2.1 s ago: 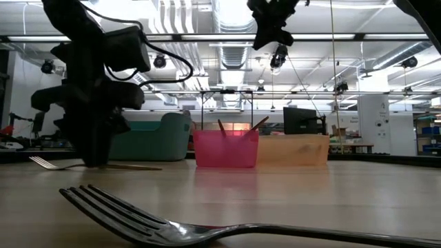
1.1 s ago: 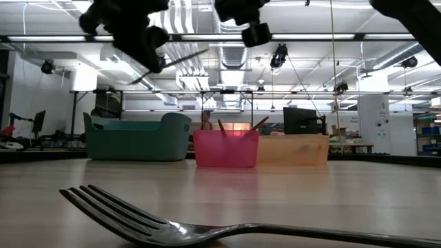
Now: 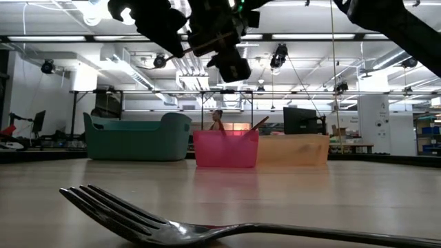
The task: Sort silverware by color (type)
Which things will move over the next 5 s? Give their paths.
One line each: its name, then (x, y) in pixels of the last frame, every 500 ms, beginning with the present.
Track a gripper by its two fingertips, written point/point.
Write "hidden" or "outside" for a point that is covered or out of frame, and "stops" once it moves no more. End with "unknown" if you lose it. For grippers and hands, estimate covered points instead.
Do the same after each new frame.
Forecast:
gold fork: (185, 52) (184, 52) (185, 52) (199, 61) (218, 77) (229, 93) (237, 112) (241, 129) (233, 141) (234, 146) (234, 146)
robot's left gripper: (181, 56)/(181, 56) (180, 57)/(180, 57) (186, 46)/(185, 45) (187, 44)/(187, 42) (176, 36)/(177, 34) (168, 15)/(168, 11) (171, 17)/(172, 12) (178, 26)/(178, 22) (182, 26)/(184, 23) (181, 28)/(183, 24) (174, 37)/(178, 34)
robot's right gripper: (203, 39)/(210, 57) (200, 48)/(203, 56) (198, 46)/(198, 47) (207, 57)/(208, 57) (224, 77)/(224, 77) (225, 81)/(226, 81) (230, 109)/(230, 109) (235, 117)/(238, 120) (226, 104)/(235, 114) (230, 94)/(242, 105) (218, 62)/(226, 74)

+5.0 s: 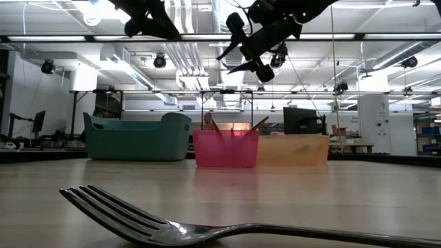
silver fork: (249, 227) (249, 227) (249, 227) (249, 227) (249, 227) (249, 227) (249, 227) (249, 227) (249, 227) (241, 230) (211, 238)
robot's left gripper: (174, 37)/(178, 34) (158, 39)/(163, 34) (149, 32)/(154, 26) (149, 33)/(154, 28) (149, 33)/(154, 28) (147, 35)/(153, 31) (153, 30)/(157, 22) outside outside stops
robot's right gripper: (218, 62)/(226, 74) (223, 49)/(229, 59) (223, 39)/(228, 46) (224, 40)/(229, 47) (247, 60)/(253, 64) (265, 58)/(271, 64) (255, 35)/(259, 45) outside (403, 59)/(357, 94) (321, 187)/(294, 189) (241, 227)/(237, 219)

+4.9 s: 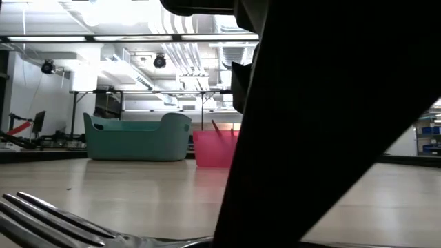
silver fork: (207, 240) (227, 230) (250, 218) (274, 203) (293, 192) stops
robot's right gripper: (251, 228)/(244, 220) (222, 221)/(219, 215) (205, 212)/(206, 212) (232, 119)/(232, 119) (217, 45)/(218, 45) (243, 77)/(243, 77) (235, 87)/(235, 87) (233, 83)/(234, 83) (190, 18)/(190, 18) outside (264, 65)/(264, 65)

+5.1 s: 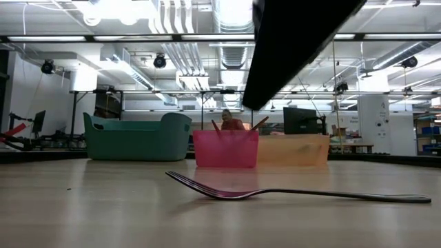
silver fork: (293, 192) (293, 192) (293, 192) (289, 192) (268, 190) (248, 187) (236, 186) stops
robot's right gripper: (256, 86)/(256, 86) (228, 115)/(233, 118) (268, 161)/(264, 160) (272, 225)/(271, 222) (255, 162)/(255, 162) (241, 56)/(241, 56) (272, 73)/(272, 73) (321, 134)/(318, 136) (274, 93)/(256, 101) (270, 161)/(250, 167) (265, 214)/(250, 211)

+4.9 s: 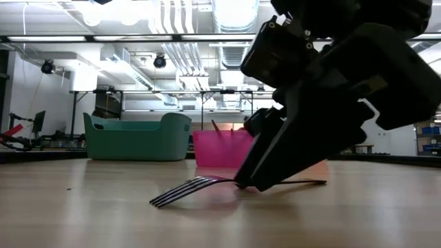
silver fork: (236, 186) (245, 183) (261, 114) (267, 84) (282, 93) (301, 107) (312, 120) (307, 136) (301, 150) (298, 154) (298, 154)
robot's left gripper: outside outside outside (164, 8)/(169, 0) (159, 25)/(166, 19) (158, 36)/(165, 32) (158, 39)/(165, 35) (158, 39)/(165, 36) (158, 40)/(165, 36) (162, 42)/(168, 38) (137, 10)/(138, 3)
robot's right gripper: (267, 208)/(249, 205) (256, 208)/(255, 208) (258, 116)/(258, 116) (252, 78)/(252, 78) (285, 105)/(285, 105) (294, 111)/(294, 111) (302, 127)/(302, 127) (299, 135)/(299, 135) (295, 135)/(295, 134) (272, 111)/(273, 111) (258, 59)/(259, 61)

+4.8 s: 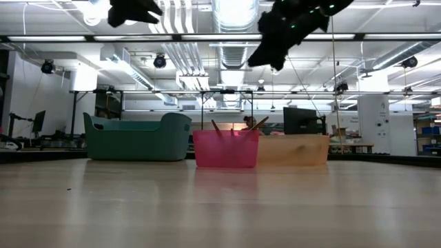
robot's left gripper: (160, 23)/(163, 16) outside outside outside (118, 44)/(118, 40) (121, 64)/(121, 60) (122, 75)/(122, 72) (123, 80)/(124, 77) stops
robot's right gripper: (246, 66)/(246, 68) (272, 66)/(273, 70) (306, 70)/(303, 72) (319, 85)/(318, 87) (329, 86)/(329, 88) (333, 98)/(334, 99) (334, 109)/(335, 111) stops

